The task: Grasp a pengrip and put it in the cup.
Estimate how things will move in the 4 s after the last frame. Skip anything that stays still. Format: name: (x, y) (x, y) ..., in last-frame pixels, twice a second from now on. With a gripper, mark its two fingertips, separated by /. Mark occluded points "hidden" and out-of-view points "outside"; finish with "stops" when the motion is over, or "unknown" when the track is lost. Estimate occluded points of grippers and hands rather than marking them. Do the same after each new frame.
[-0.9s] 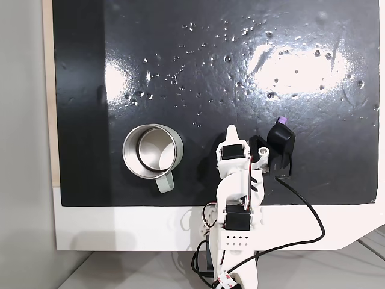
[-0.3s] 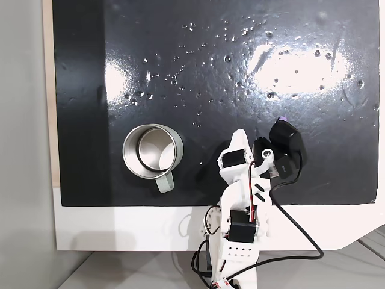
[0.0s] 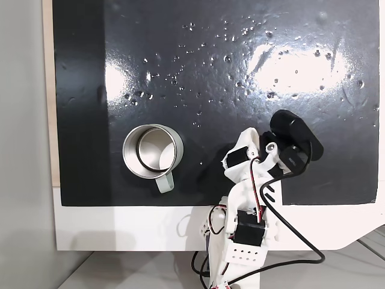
gripper: (258, 129)/(258, 129) (283, 135)/(273, 130) (291, 139)/(269, 135) (291, 136)/(267, 135) (291, 133)/(268, 133) (295, 128)/(294, 128) (268, 125)/(267, 125) (231, 126)/(230, 125) (173, 146)/(172, 146)

